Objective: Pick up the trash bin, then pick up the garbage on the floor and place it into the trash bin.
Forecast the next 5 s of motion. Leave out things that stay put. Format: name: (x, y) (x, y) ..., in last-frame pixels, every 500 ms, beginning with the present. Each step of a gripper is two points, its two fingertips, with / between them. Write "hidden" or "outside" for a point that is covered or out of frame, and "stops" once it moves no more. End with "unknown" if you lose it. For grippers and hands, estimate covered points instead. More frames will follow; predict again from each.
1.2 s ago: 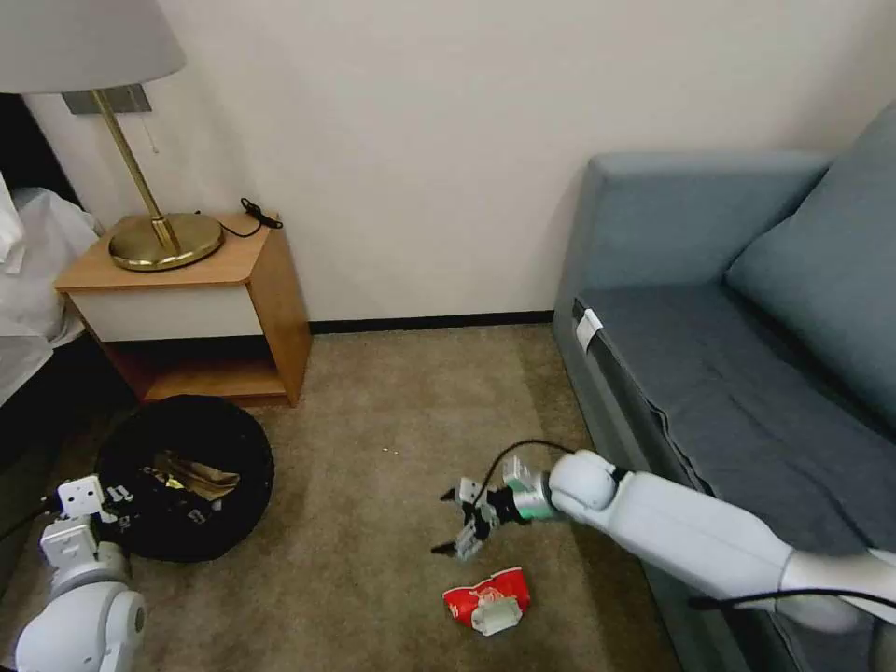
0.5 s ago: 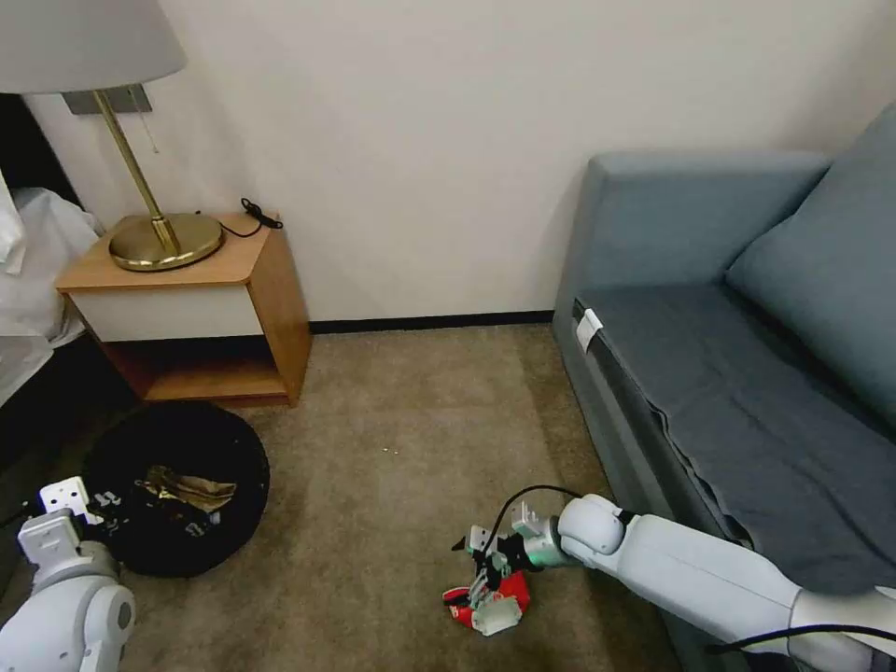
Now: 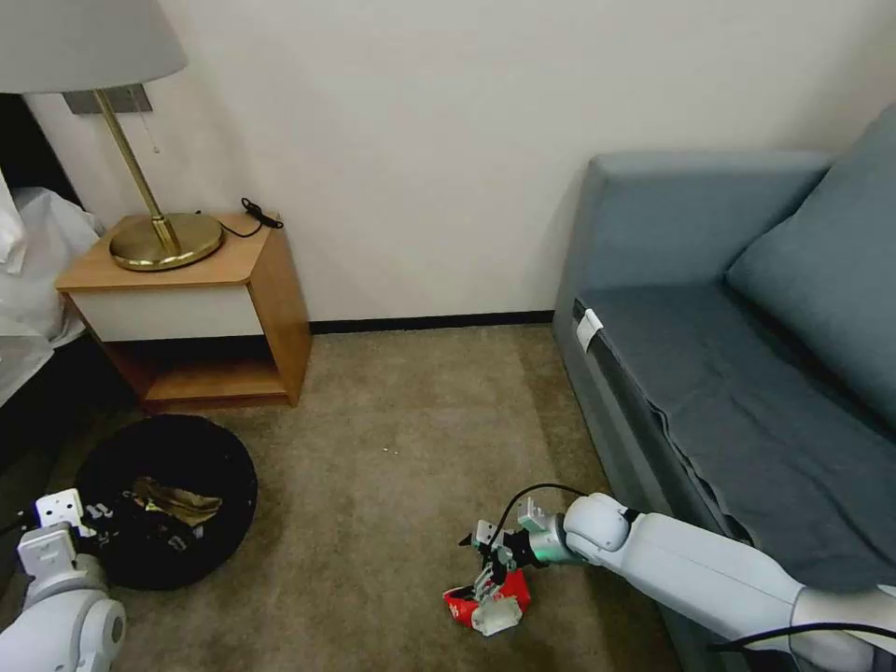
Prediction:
black-lined trash bin: (167, 501) (171, 496) (172, 491) (169, 489) (169, 487) (168, 483) (169, 480) (176, 478) (190, 473) (205, 468) (224, 462)
red and white wrapper: (487, 601) (487, 601) (487, 601) (487, 601) (485, 599) (486, 594) (479, 569) (456, 515) (380, 476) (291, 442) (252, 426)
robot's left gripper: (82, 498)/(84, 498) (90, 490)/(92, 490) (88, 486)/(90, 485) (86, 486)/(88, 486) (86, 483)/(88, 483) (83, 479)/(85, 478) (84, 478)/(86, 478) (95, 473)/(97, 473) (116, 467)/(118, 466) (125, 462)/(127, 461) (146, 451)/(147, 451)
robot's right gripper: (464, 545)/(454, 596) (474, 538)/(464, 588) (482, 555)/(474, 606) (484, 568)/(478, 620) (488, 574)/(483, 618) (485, 587)/(483, 606) (485, 588)/(485, 588) (454, 519)/(454, 520) (329, 408)/(329, 409) (254, 421)/(254, 422) (246, 431)/(246, 432)

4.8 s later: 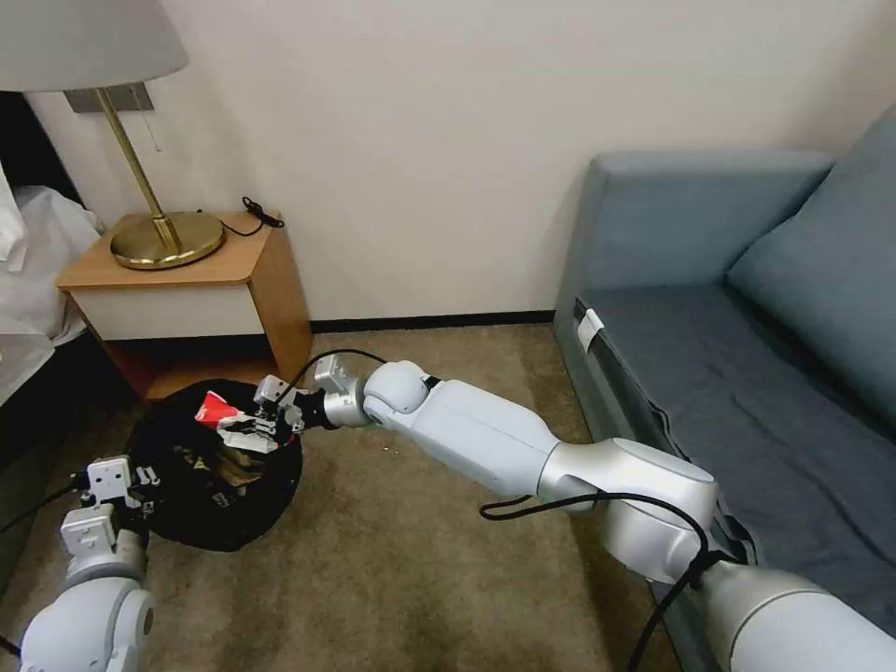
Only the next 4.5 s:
black-lined trash bin: (214, 465) (231, 465) (242, 463) (235, 462) (227, 461) (225, 473) (224, 489) stops
red and white wrapper: (238, 421) (263, 427) (252, 452) (248, 467) (243, 481) (246, 492) (251, 500) stops
robot's left gripper: (137, 453)/(139, 453) (158, 452)/(160, 452) (171, 455)/(172, 454) (152, 461)/(154, 461) (151, 484)/(152, 483) (159, 512)/(161, 511) (112, 529)/(145, 508) (63, 444)/(150, 432) (164, 410)/(238, 410) (185, 415)/(257, 417)
robot's right gripper: (234, 428)/(234, 429) (259, 432)/(258, 435) (247, 419)/(234, 449) (245, 402)/(221, 455) (378, 310)/(345, 338) (401, 323)/(369, 349) (401, 331)/(368, 356) (445, 327)/(407, 331) (480, 352)/(443, 344) (470, 370)/(431, 366)

